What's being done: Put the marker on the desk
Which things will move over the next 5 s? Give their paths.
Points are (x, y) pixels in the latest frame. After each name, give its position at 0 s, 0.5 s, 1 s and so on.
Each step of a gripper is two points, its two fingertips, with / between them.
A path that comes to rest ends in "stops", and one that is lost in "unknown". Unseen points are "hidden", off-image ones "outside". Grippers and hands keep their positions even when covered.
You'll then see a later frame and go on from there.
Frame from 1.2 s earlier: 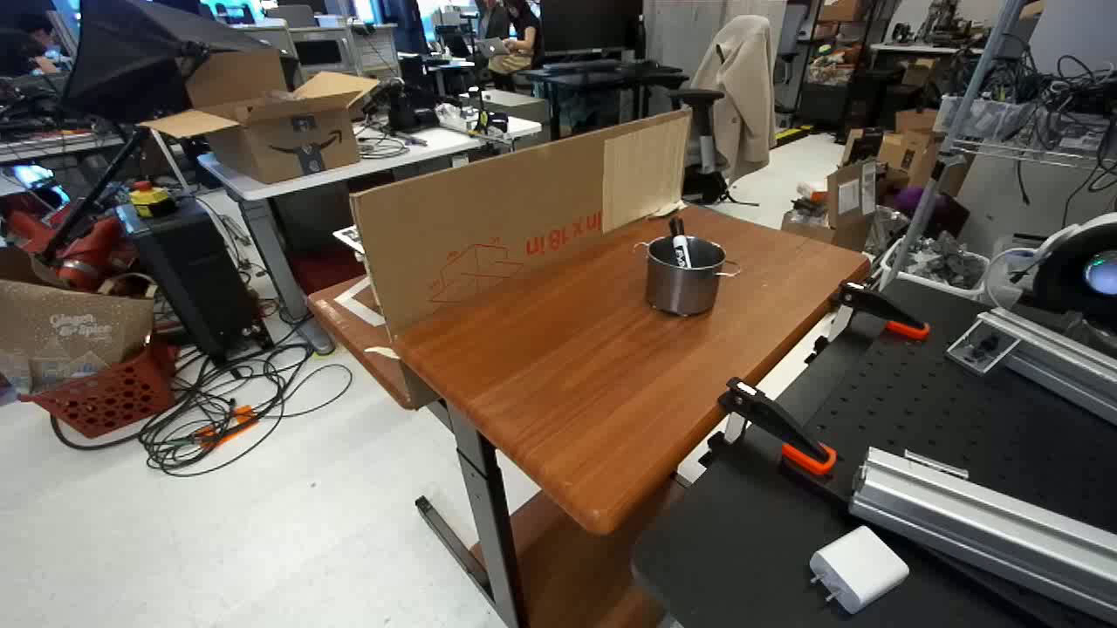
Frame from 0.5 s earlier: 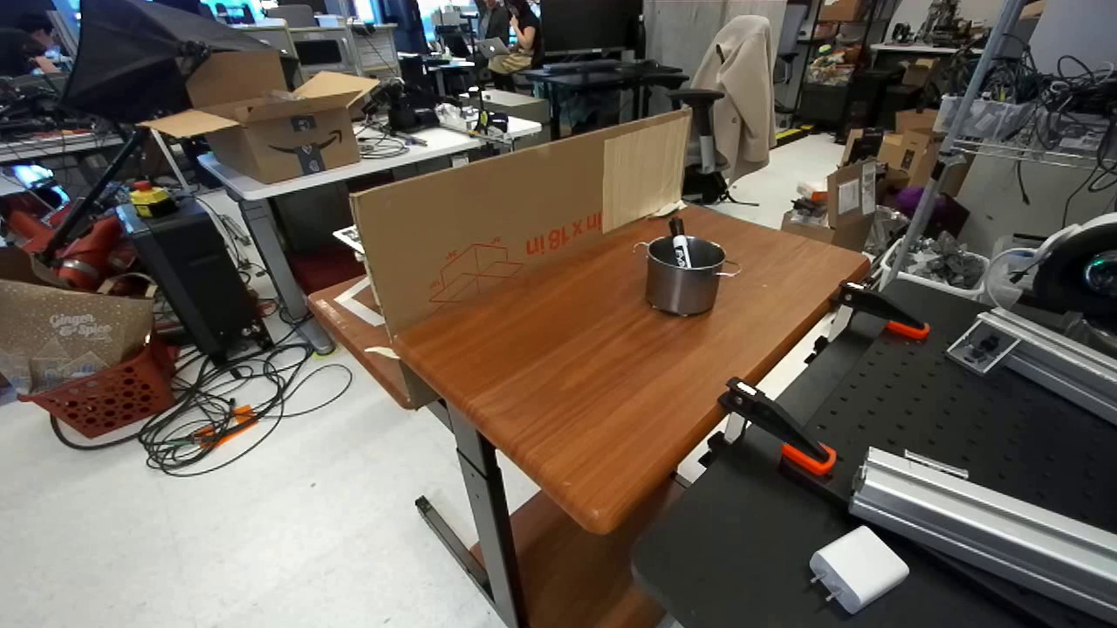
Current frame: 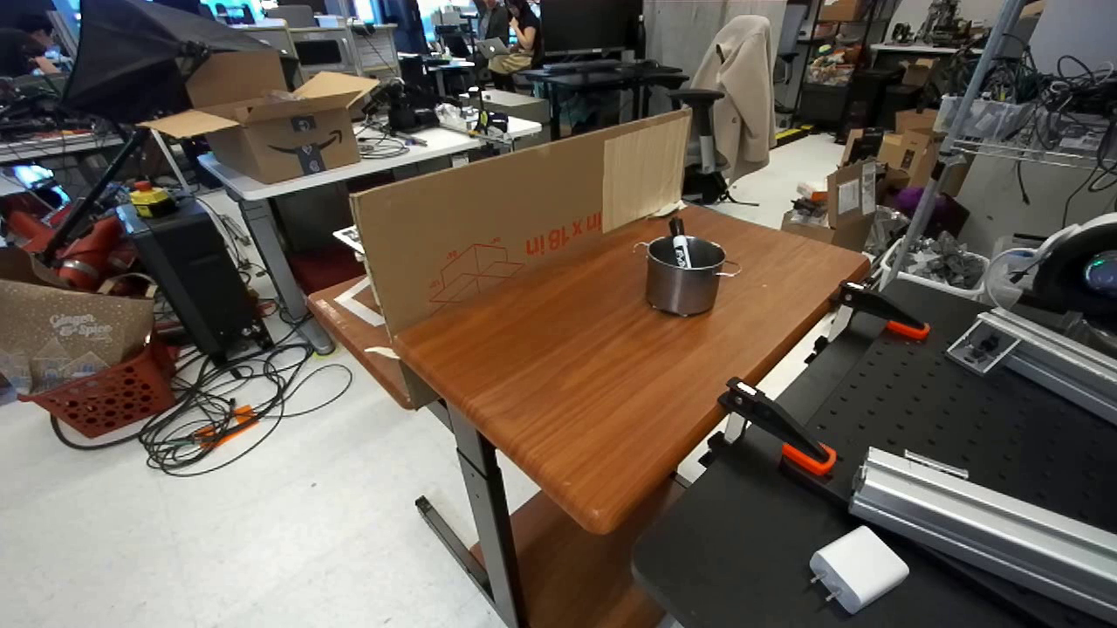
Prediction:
black and white marker: (684, 260) (684, 260) (684, 260) (684, 260) (684, 260) (680, 252) (674, 241) (668, 231) (690, 184) (716, 148) (723, 194)
gripper: outside (760, 51)/(701, 43) (737, 107)/(676, 101) (721, 173)/(662, 173) (707, 213)/(649, 217) (687, 227)/(646, 231) (669, 232)/(658, 233) (662, 211)/(651, 212) (671, 126)/(659, 125) (713, 110)/(702, 109) (716, 168)/(707, 169)

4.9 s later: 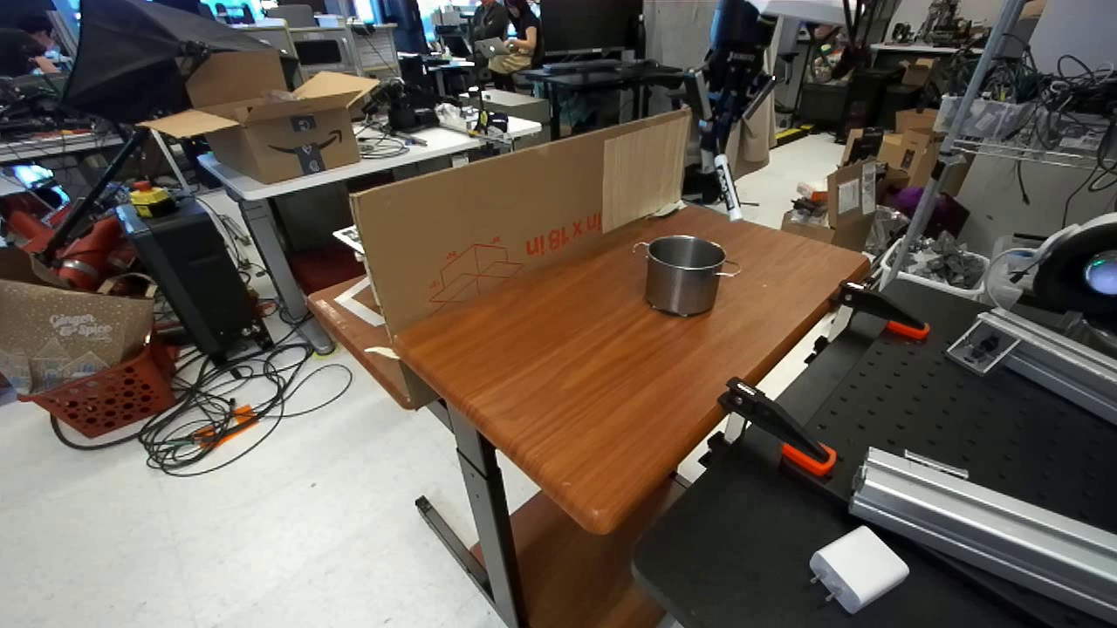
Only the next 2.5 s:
black and white marker: (726, 180) (717, 226) (712, 244) (710, 245) (714, 244) (719, 243)
gripper: (718, 150)/(708, 151) (703, 205)/(693, 207) (691, 237)/(683, 239) (687, 235)/(671, 239) (696, 224)/(657, 233) (704, 193)/(661, 201)

